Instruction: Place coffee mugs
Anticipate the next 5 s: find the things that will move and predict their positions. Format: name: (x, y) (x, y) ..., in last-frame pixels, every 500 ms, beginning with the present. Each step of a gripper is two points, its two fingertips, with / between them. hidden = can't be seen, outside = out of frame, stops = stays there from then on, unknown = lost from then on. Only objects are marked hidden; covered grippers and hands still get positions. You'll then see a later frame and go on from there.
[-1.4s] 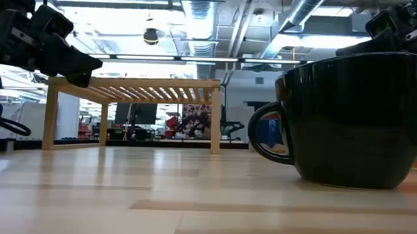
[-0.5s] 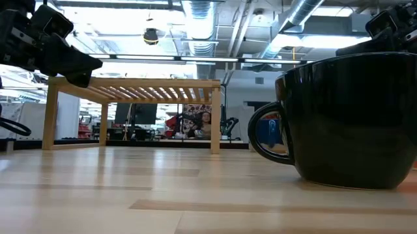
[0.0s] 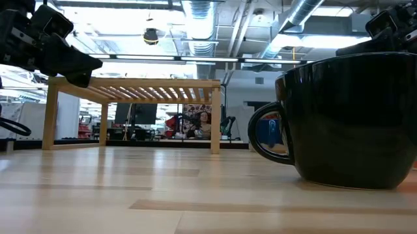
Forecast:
blue mug with tan base: (272, 135) (272, 135) (272, 135) (272, 135) (272, 135) (272, 135) (272, 135) (269, 124) (267, 114) (239, 90) (212, 65)
robot's right gripper: (340, 56)/(337, 58) (340, 56)/(337, 58) (340, 56)/(337, 58) (340, 54)/(337, 56) outside (304, 45)/(305, 47) (282, 90)/(291, 96) (277, 128)/(288, 132) (279, 117)/(281, 117) (243, 39)/(244, 40) (218, 69)/(219, 69)

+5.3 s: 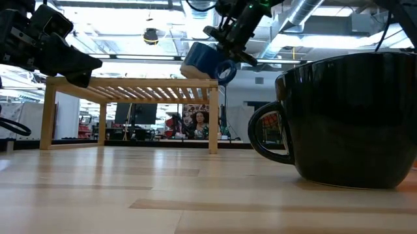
blue mug with tan base: (205, 63) (202, 64) (199, 64) (199, 64) (199, 64) (199, 64) (193, 63) (164, 55) (134, 48) (112, 54) (115, 64)
robot's right gripper: (214, 74)/(216, 75) (206, 69)/(212, 73) (209, 58)/(214, 63) (253, 54)/(257, 59) (228, 49)/(232, 54) (222, 55)/(229, 63) (210, 55)/(213, 59) (180, 34)/(183, 37) (148, 30)/(150, 33) (125, 39)/(128, 42) (137, 52)/(140, 55)

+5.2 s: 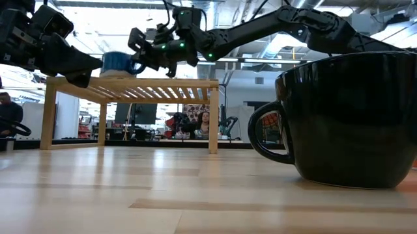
orange and white mug: (405, 142) (405, 142) (405, 142) (405, 142) (405, 142) (405, 142) (405, 142) (405, 142) (405, 142) (405, 142) (384, 44)
robot's left gripper: (100, 65)/(100, 65) (99, 65)/(99, 65) (99, 65)/(99, 65) (99, 65)/(99, 65) (100, 65)/(100, 65) (104, 37)/(104, 37) (115, 29)/(115, 29) (157, 18)/(157, 18) (163, 25)/(164, 25) (162, 30)/(164, 22) outside
robot's right gripper: (133, 57)/(136, 59) (130, 62)/(136, 66) (131, 66)/(146, 75) (167, 55)/(173, 66) (226, 37)/(227, 54) (277, 19)/(283, 45) (282, 18)/(286, 42) (391, 18)/(390, 49) outside outside (396, 64)/(397, 65)

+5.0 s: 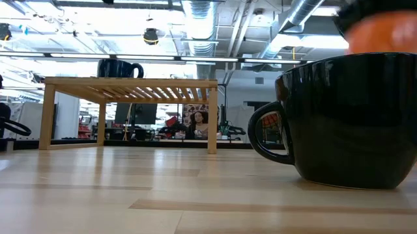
orange and white mug: (384, 44) (240, 2) (201, 42) (195, 59) (193, 55) (186, 55) (180, 55) (173, 55) (170, 38) (164, 46) (158, 62)
robot's left gripper: outside outside outside (167, 20)/(171, 13) (178, 39)/(185, 39) (187, 41)/(194, 47) (189, 51)/(194, 55) (193, 51)/(194, 51) (184, 26)/(185, 26) (184, 31)/(185, 31) (180, 57)/(181, 57)
robot's right gripper: (396, 64)/(397, 65) (262, 1)/(263, 2) (216, 41)/(217, 41) (211, 57)/(211, 58) (209, 54)/(210, 54) (202, 47)/(203, 48) (200, 45)/(201, 46) (198, 36)/(202, 41) (226, 29)/(229, 33) (256, 32)/(258, 35) (262, 39)/(265, 43)

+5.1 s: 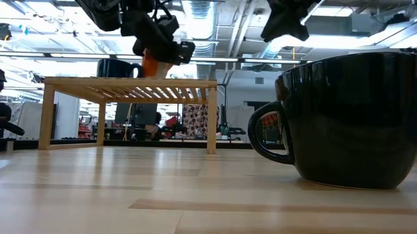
robot's left gripper: (177, 60)/(178, 60) (172, 70)/(173, 70) (172, 70)/(175, 71) (172, 69)/(177, 71) (166, 61)/(176, 64) (168, 65)/(178, 67) (166, 56)/(175, 58) (171, 50)/(180, 50) outside outside outside
robot's right gripper: (262, 37)/(264, 41) (257, 28)/(259, 33) (254, 24)/(256, 29) (252, 23)/(255, 28) (252, 23)/(255, 28) (252, 23)/(255, 28) (252, 23)/(255, 29) (252, 23)/(255, 29) (283, 28)/(285, 34) (363, 78)/(369, 82) (382, 83)/(392, 82)

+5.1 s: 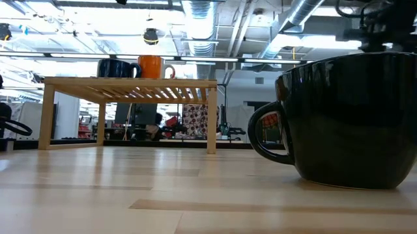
yellow mug: hidden hidden hidden hidden (257, 44) (229, 55) (200, 65) (194, 68) stops
robot's right gripper: (374, 81)/(383, 82) (366, 110)/(383, 110) (365, 120)/(380, 119) (337, 83)/(339, 84) (253, 31)/(254, 32) (217, 57)/(219, 58) (210, 66)/(212, 67) (207, 60)/(212, 64) (257, 49)/(260, 52) (297, 62)/(302, 65) (305, 102)/(311, 102)

